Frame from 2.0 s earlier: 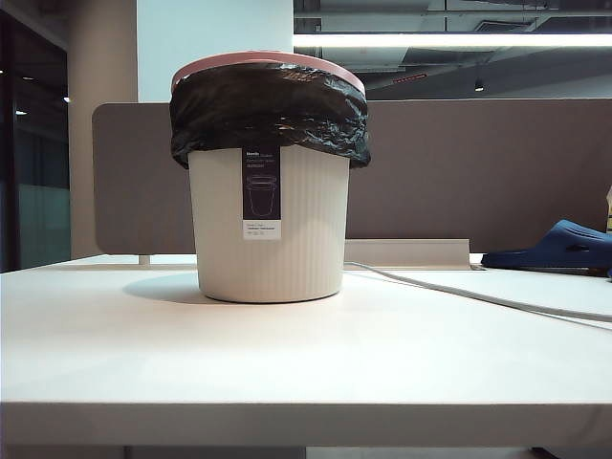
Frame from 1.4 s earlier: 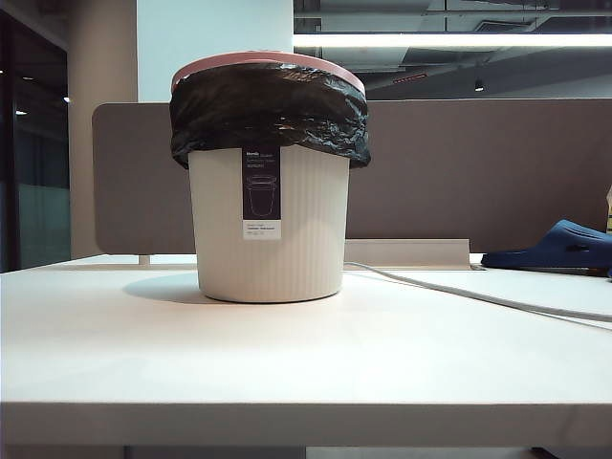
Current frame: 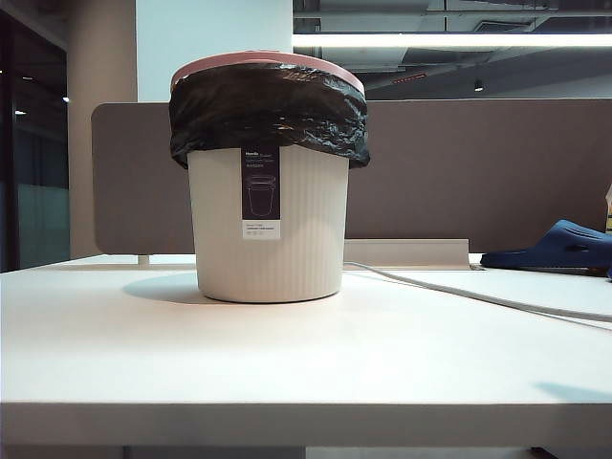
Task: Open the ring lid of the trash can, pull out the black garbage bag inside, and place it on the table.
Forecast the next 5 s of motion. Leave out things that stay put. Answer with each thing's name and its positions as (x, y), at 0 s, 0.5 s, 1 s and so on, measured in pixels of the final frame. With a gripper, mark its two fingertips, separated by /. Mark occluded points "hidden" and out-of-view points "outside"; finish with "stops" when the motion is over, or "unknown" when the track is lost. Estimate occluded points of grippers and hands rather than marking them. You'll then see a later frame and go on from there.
pink ring lid: (269, 77) (269, 77) (269, 77) (269, 77) (269, 77) (269, 77) (269, 69) (269, 57) (268, 52) (268, 44) (269, 35)
robot's left gripper: outside outside outside (138, 29)/(146, 15) (148, 28)/(156, 14) (149, 32)/(157, 19) (150, 36)/(158, 23) (213, 29)/(214, 27) (236, 47)/(237, 46) outside outside
robot's right gripper: outside outside outside (272, 9)/(275, 42) (254, 8)/(255, 45) (246, 26)/(251, 71) (251, 5)/(255, 50) outside/(271, 16) outside/(267, 4) outside/(262, 8) outside

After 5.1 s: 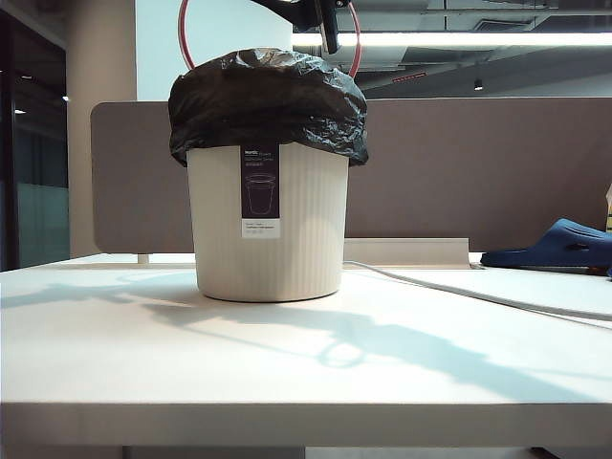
pink ring lid: (270, 32) (271, 27) (272, 27) (273, 27) (276, 33) (281, 37) (282, 37) (282, 37) (282, 37) stops
robot's left gripper: outside outside outside outside outside (221, 1)/(222, 1) (221, 1)/(222, 1) (221, 1)/(222, 1) (221, 2)/(222, 2) outside outside
robot's right gripper: outside outside/(231, 1) outside/(225, 31) outside/(218, 37) outside/(222, 41) outside/(272, 37) outside/(295, 5) outside/(299, 10) outside outside (348, 2)/(349, 2)

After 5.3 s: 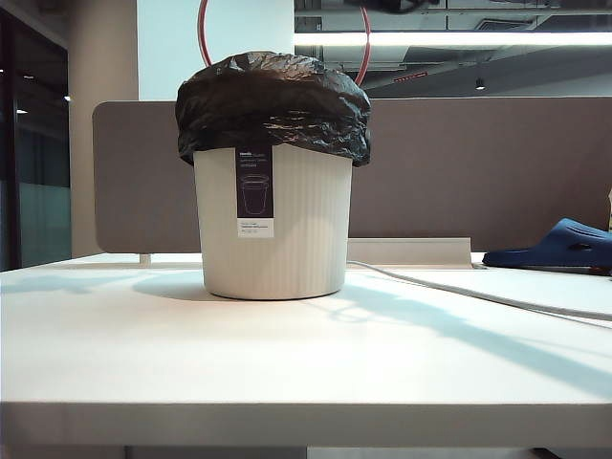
pink ring lid: (284, 31) (287, 31) (289, 32) (287, 32) (291, 39) (293, 71) (290, 82) stops
robot's left gripper: outside outside outside outside outside outside outside (212, 34)/(214, 33) outside outside outside
robot's right gripper: outside outside outside (359, 15)/(361, 16) (362, 34)/(363, 34) (384, 36)/(386, 37) (375, 46)/(377, 47) (357, 29)/(359, 30) outside outside outside

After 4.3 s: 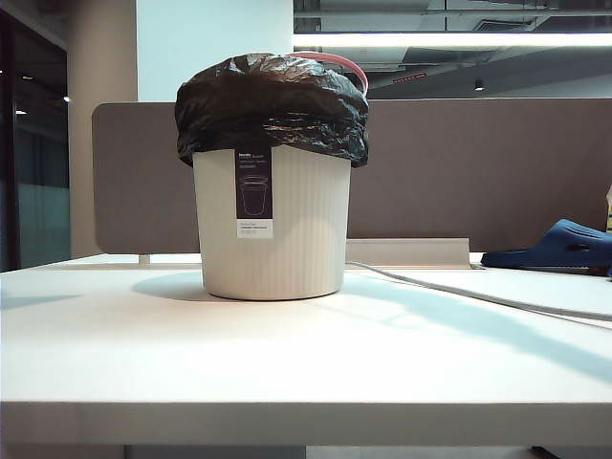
robot's left gripper: outside outside outside outside outside (161, 100)/(169, 85) (162, 115)/(172, 96) (162, 114)/(172, 96) (162, 115)/(172, 96) (162, 117)/(172, 98) (166, 124)/(179, 87)
robot's right gripper: outside outside outside outside (339, 44)/(348, 58) (319, 103)/(332, 139) (317, 101)/(335, 153) (300, 115)/(315, 168) (299, 97)/(310, 146) (296, 117)/(298, 123) (264, 90)/(264, 93)

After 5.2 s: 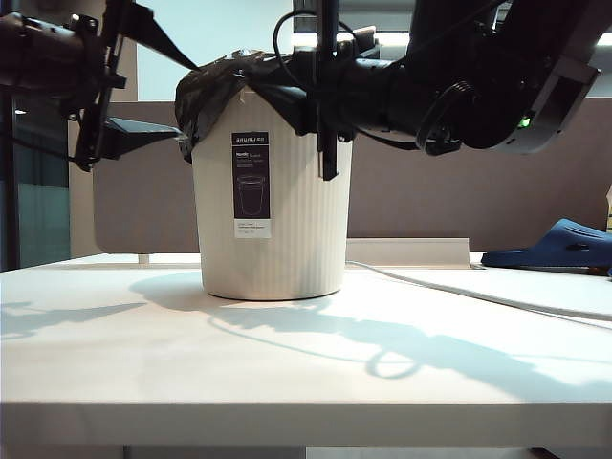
cream ribbed trash can: (272, 180) (272, 180) (273, 180) (274, 181) (274, 181) (274, 181) (274, 181) (274, 181) (272, 181) (270, 181) (258, 179)
black garbage bag: (268, 97) (269, 96) (270, 95) (271, 89) (270, 88) (270, 77) (271, 69) (271, 68) (266, 65) (254, 66) (255, 55)
robot's left gripper: (181, 132)/(198, 69) (190, 152)/(200, 91) (198, 128)/(200, 103) (200, 97)/(201, 95) (155, 52)/(156, 50) (174, 99)/(174, 47) (197, 95)/(196, 50) (195, 74)/(195, 72) (174, 36)/(174, 33) (141, 19)/(141, 16) outside
robot's right gripper: (247, 78)/(247, 81) (241, 67)/(241, 69) (236, 64)/(236, 67) (227, 60)/(227, 63) (268, 68)/(267, 71) (253, 23)/(253, 26) (213, 17)/(213, 20) (212, 17)/(211, 21) (215, 22)/(214, 25) (235, 19)/(235, 23) outside/(230, 14)

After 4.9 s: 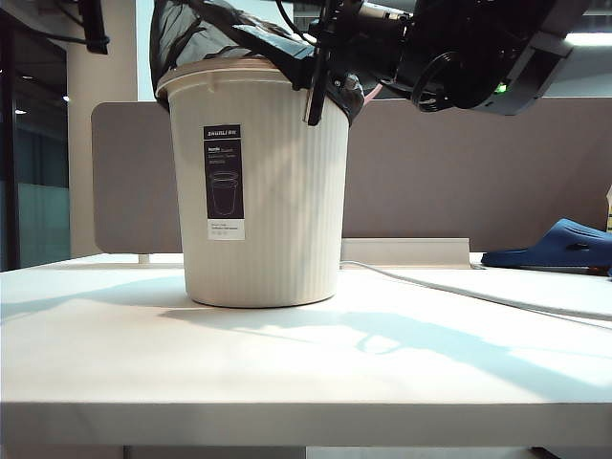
pink ring lid: (310, 78) (309, 78) (308, 77) (298, 78) (291, 78) (288, 78) hidden hidden hidden hidden hidden
black garbage bag: (255, 55) (254, 55) (253, 54) (255, 47) (259, 43) (262, 42) (264, 41) stops
robot's right gripper: outside/(232, 22) outside/(231, 0) outside outside (302, 0)/(323, 33) outside outside outside outside/(308, 5) outside/(298, 6) outside/(285, 5)

